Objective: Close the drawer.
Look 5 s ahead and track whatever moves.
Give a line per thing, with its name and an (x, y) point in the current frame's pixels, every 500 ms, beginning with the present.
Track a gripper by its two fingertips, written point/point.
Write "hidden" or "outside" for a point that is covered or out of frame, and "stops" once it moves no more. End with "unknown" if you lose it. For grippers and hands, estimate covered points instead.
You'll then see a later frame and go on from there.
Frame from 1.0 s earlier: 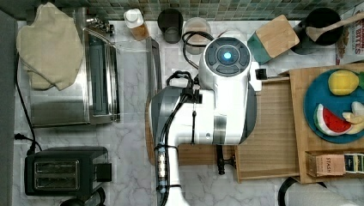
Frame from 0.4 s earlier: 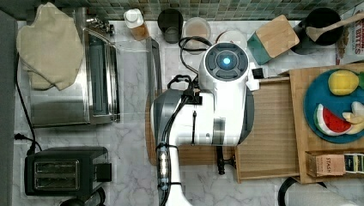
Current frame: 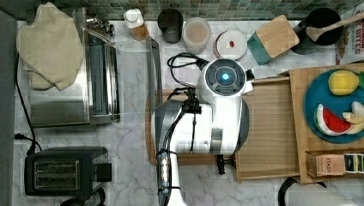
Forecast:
wooden drawer with black handle: (266, 129) (266, 129) (266, 129) (267, 129) (267, 129) (272, 129) (291, 127) (308, 126) (320, 124) (325, 124) (325, 124)
gripper: (209, 104)/(204, 102) (200, 106)/(195, 105) (197, 115)/(193, 114) (199, 126)/(195, 126) (205, 124)/(201, 124) (215, 127)/(210, 127) (229, 126)/(224, 127) (259, 124)/(254, 125) (272, 123)/(268, 123) stops

